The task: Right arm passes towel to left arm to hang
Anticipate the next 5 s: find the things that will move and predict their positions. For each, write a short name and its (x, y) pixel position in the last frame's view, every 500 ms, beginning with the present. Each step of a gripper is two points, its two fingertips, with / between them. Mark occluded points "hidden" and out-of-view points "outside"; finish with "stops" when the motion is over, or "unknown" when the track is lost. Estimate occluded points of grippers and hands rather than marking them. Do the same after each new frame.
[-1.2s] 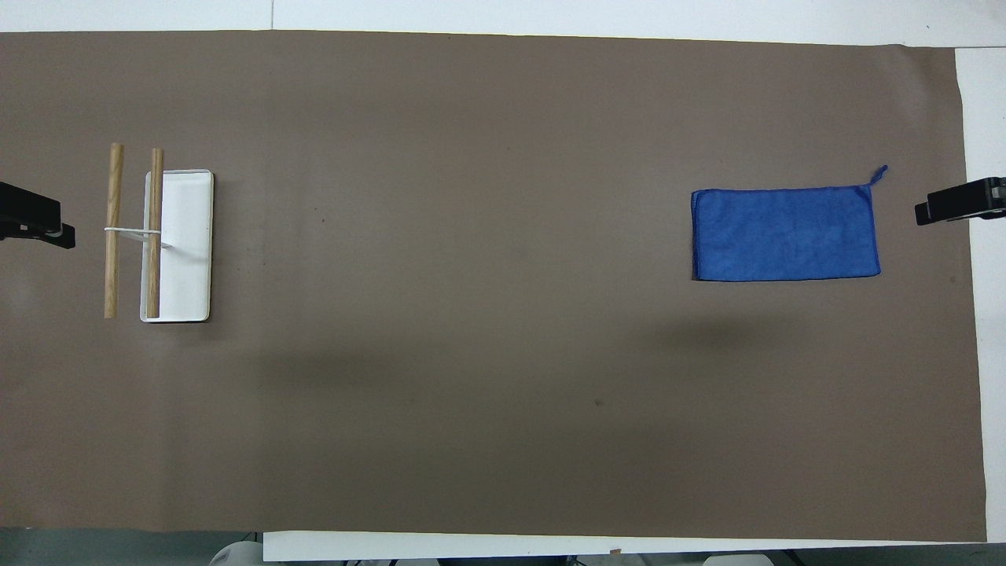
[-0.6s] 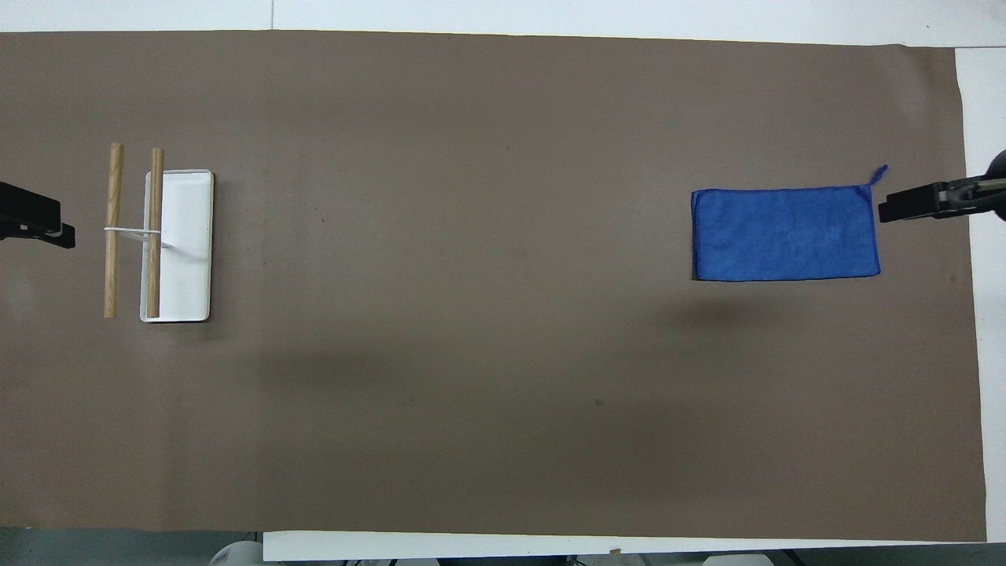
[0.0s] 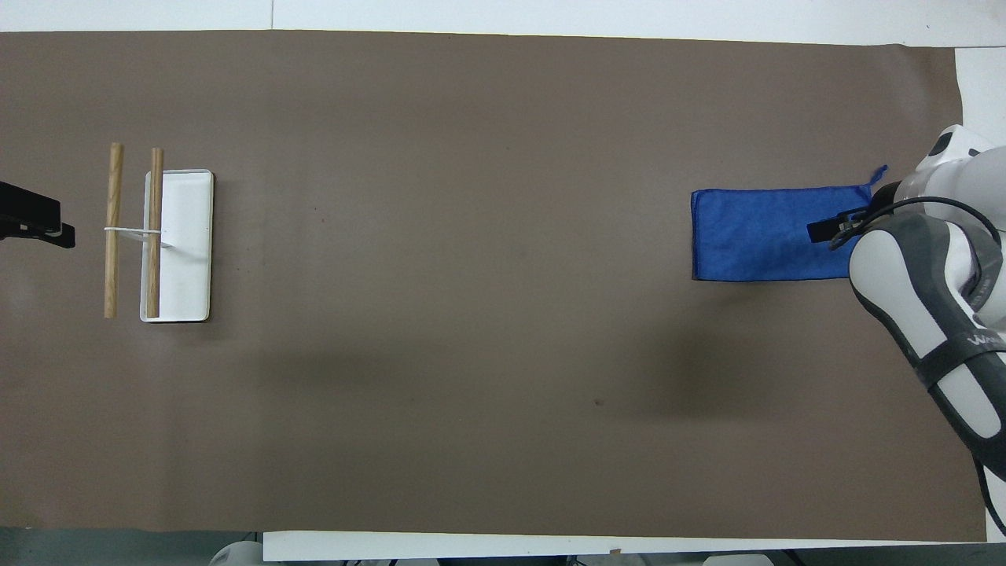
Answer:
blue towel: (784, 234) (784, 234) (784, 235) (784, 236) (746, 250) (605, 270) (427, 252) (370, 238) stops
robot's left gripper: (65, 238)/outside (65, 238)/outside (65, 238)/outside (65, 238)/outside (65, 239)/outside (70, 244)/outside (199, 220)/(155, 286) (267, 206)/(272, 282) (306, 207)/(321, 280) (360, 215)/(371, 263) (366, 232)/(366, 233)
robot's right gripper: (868, 215)/(811, 231) (851, 223)/(800, 239) (842, 230)/(795, 244) (821, 237)/(816, 239) (802, 243)/(799, 243) (610, 266)/(607, 264) (446, 225)/(445, 221) (401, 222)/(401, 218) stops

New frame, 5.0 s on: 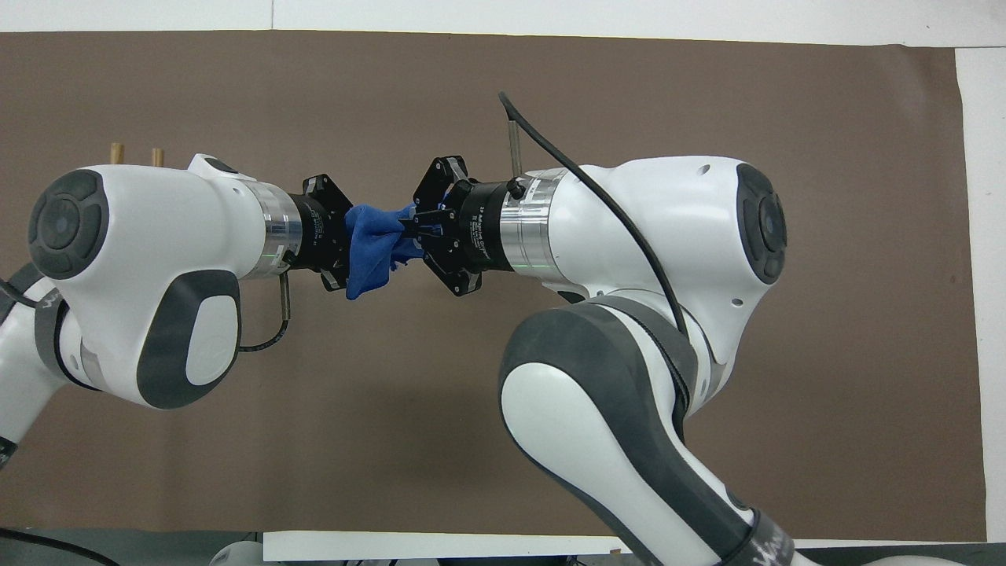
blue towel: (373, 244) (385, 251) (325, 221) (226, 208) (161, 205) (136, 203) (123, 203) (127, 212) (148, 214) stops
robot's left gripper: (366, 232)/(366, 234) (363, 229)/(363, 230) (305, 202)/(306, 204) (198, 190)/(199, 192) (116, 174)/(116, 175) (48, 158)/(48, 160) (44, 171)/(44, 173) (56, 205)/(56, 210) (44, 190)/(43, 234) (14, 174)/outside (30, 201)/outside
robot's right gripper: (401, 229)/(400, 224) (406, 247)/(399, 221) (520, 281)/(465, 232) (795, 228)/(723, 229) (990, 221)/(910, 231) (996, 244)/(913, 248) stops

